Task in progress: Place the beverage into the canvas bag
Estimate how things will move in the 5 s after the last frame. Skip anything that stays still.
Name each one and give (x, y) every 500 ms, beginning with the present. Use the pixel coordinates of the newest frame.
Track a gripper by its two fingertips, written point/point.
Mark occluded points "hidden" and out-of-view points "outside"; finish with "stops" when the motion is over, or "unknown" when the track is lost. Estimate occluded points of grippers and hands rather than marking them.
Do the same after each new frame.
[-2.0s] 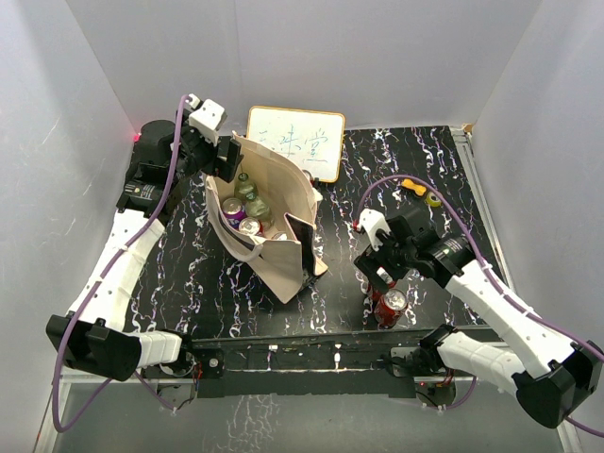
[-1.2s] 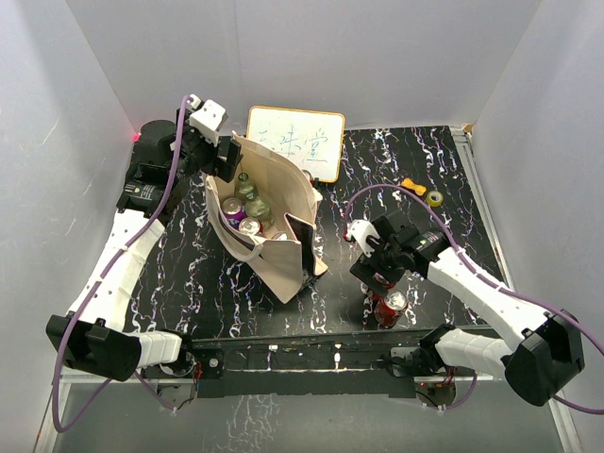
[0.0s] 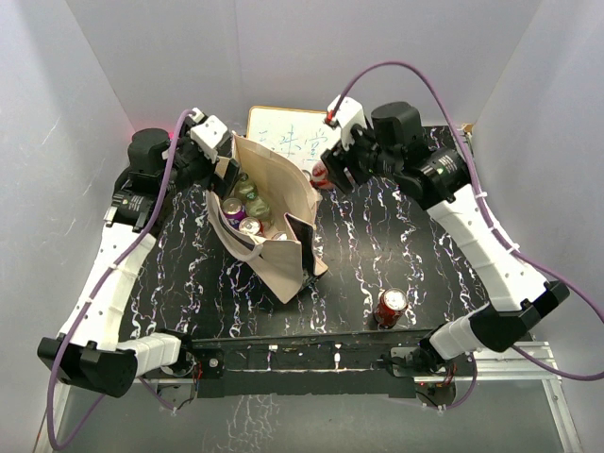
red cola can: (324, 174) (310, 186) (296, 197) (291, 206) (306, 213) (308, 229) (304, 227) (295, 214) (290, 209) (285, 214) (282, 215)
robot's left gripper: (215, 144)/(245, 171) (229, 175)/(245, 212) (249, 211)/(251, 245) (267, 242)/(265, 261) (261, 259)/(261, 262) (258, 273)/(257, 276) (260, 273)/(259, 276) (262, 273)/(261, 276) (263, 270)/(263, 273) (264, 266)/(263, 269) (262, 262)/(262, 265)
robot's right gripper: (328, 175)/(347, 153) (279, 168)/(295, 143) (277, 199)/(291, 178) (295, 211)/(306, 188) (314, 220)/(320, 198) (317, 238)/(321, 215) (310, 232)/(314, 211) (302, 219)/(307, 198) (292, 208)/(298, 187) (284, 220)/(288, 199) (280, 225)/(285, 205)

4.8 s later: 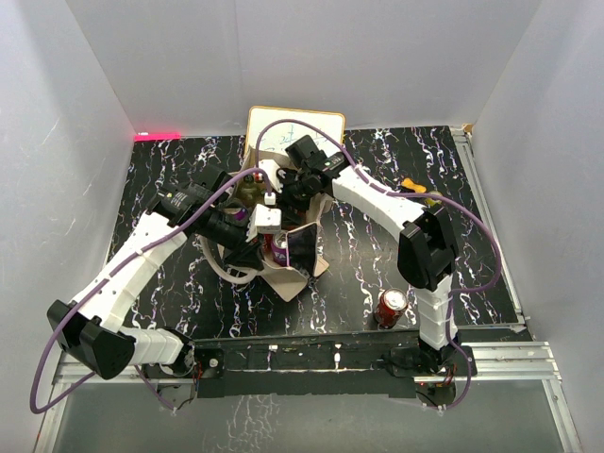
red cola can: (282, 215) hidden hidden hidden hidden hidden hidden (268, 225) (271, 226) (277, 228) (280, 229)
robot's left gripper: (263, 264)/(263, 267) (260, 258)/(260, 260) (258, 253)/(259, 256) (258, 252)/(258, 255) (258, 251)/(258, 254) (256, 251)/(257, 254) (254, 247)/(254, 250) (249, 245)/(250, 248) (244, 258)/(244, 261) (243, 265)/(243, 272) (246, 277)/(245, 282)
robot's right gripper: (282, 224)/(286, 204) (278, 229)/(283, 209) (275, 231)/(281, 211) (273, 235)/(281, 212) (272, 232)/(279, 213) (271, 231)/(279, 213) (274, 227)/(284, 208) (276, 227)/(285, 210) (273, 230)/(281, 212) (274, 232)/(281, 213) (276, 234)/(282, 215)

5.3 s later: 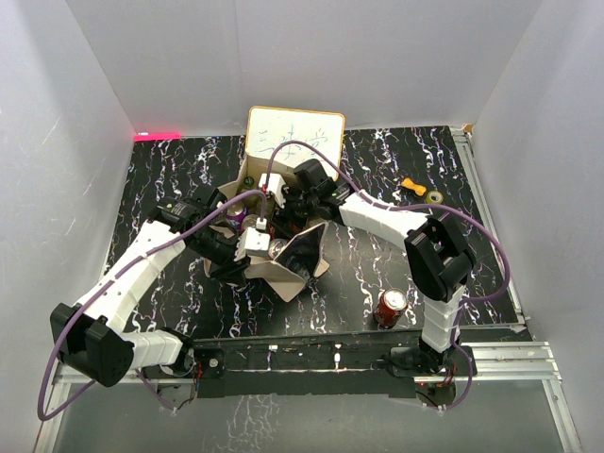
red cola can: (390, 308) (390, 308) (390, 308) (390, 308) (390, 308) (390, 308) (390, 308) (389, 306) (353, 238) (328, 175) (297, 176)
robot's left gripper: (247, 277)/(246, 284) (251, 253)/(251, 266) (255, 228)/(258, 249) (255, 202)/(263, 233) (258, 196)/(267, 229) (258, 196)/(267, 230) (258, 195)/(268, 229) (259, 195)/(268, 229) (262, 202)/(268, 236) (273, 217)/(273, 253) (279, 229)/(278, 250)
robot's right gripper: (275, 235)/(282, 212) (270, 224)/(279, 200) (269, 210)/(281, 185) (270, 185)/(286, 158) (343, 216)/(368, 185) (374, 294)/(391, 263) (388, 318)/(402, 287) (388, 312)/(397, 291) (356, 249)/(369, 227) (333, 169)/(352, 145) (295, 180)/(309, 157)

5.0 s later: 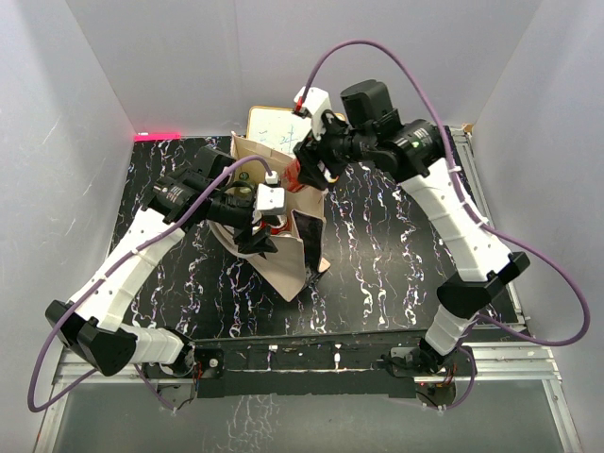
canvas bag: (273, 220) (271, 219) (271, 219) (271, 220) (272, 221) (270, 223) (269, 227) (267, 232) (262, 237) (257, 240) (252, 243)
red cola can: (277, 226) (277, 226) (276, 226) (275, 228) (274, 229) (271, 231) (263, 235) (255, 239) (250, 248) (245, 252) (242, 254)
red cola can: (297, 175) (289, 199) (291, 210) (294, 220) (295, 229) (288, 235) hidden hidden hidden hidden hidden
robot's left gripper: (280, 226)/(279, 250) (273, 245)/(273, 249) (271, 245)/(271, 248) (263, 234)/(263, 236) (258, 234)/(258, 237) (252, 232)/(252, 235) (249, 236)/(250, 238) (244, 240)/(245, 242) (238, 246)/(239, 248) (232, 251)/(232, 253) (227, 253)/(228, 256)
robot's right gripper: (299, 177)/(314, 154) (288, 199)/(300, 179) (300, 224)/(307, 203) (305, 237)/(309, 215) (298, 242)/(302, 222) (294, 251)/(297, 229) (291, 257)/(291, 235) (284, 273)/(282, 250) (281, 289)/(277, 265) (276, 294)/(273, 270) (268, 298)/(267, 274)

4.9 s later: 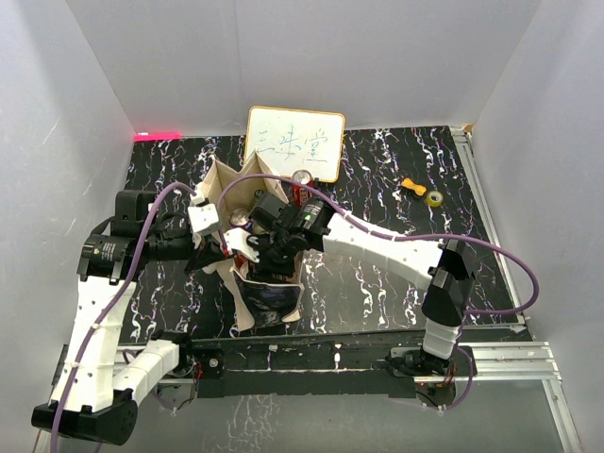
robot's left gripper: (228, 253)/(229, 255) (226, 254)/(227, 256) (218, 251)/(219, 253) (214, 256)/(215, 258) (220, 257)/(220, 259) (220, 261)/(220, 263) (219, 262)/(219, 265) (216, 253)/(218, 265) (201, 207)/(218, 238) (162, 171)/(193, 185) (158, 167)/(188, 177)
robot's right gripper: (271, 297)/(269, 273) (266, 298)/(265, 274) (259, 296)/(260, 271) (257, 289)/(260, 264) (275, 304)/(279, 281) (271, 304)/(276, 275) (264, 279)/(272, 247) (256, 230)/(269, 195) (283, 151)/(313, 125) (298, 170)/(327, 156) (290, 184)/(314, 168)

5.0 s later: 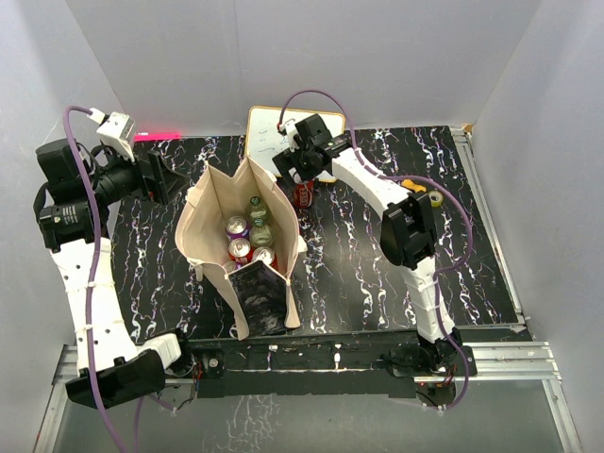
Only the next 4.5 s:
red cola can: (302, 189) (302, 189) (298, 172) (292, 149) (255, 165) (242, 204) (241, 261) (240, 261) (244, 256) (247, 254)
robot's left gripper: (158, 167)/(188, 177) (158, 167)/(188, 178) (167, 185)/(191, 195) (171, 198)/(193, 204) (173, 202)/(193, 208) (177, 210)/(193, 214) (183, 206)/(189, 207) (186, 198)/(187, 198) (188, 200)/(189, 201) (189, 207)/(191, 207)
robot's right gripper: (288, 186)/(313, 170) (293, 190)/(312, 177) (296, 185)/(312, 171) (299, 145)/(316, 126) (260, 168)/(272, 140) (244, 206)/(248, 178) (245, 264)/(245, 241) (246, 274)/(245, 251) (243, 260)/(248, 237) (249, 258)/(252, 235)

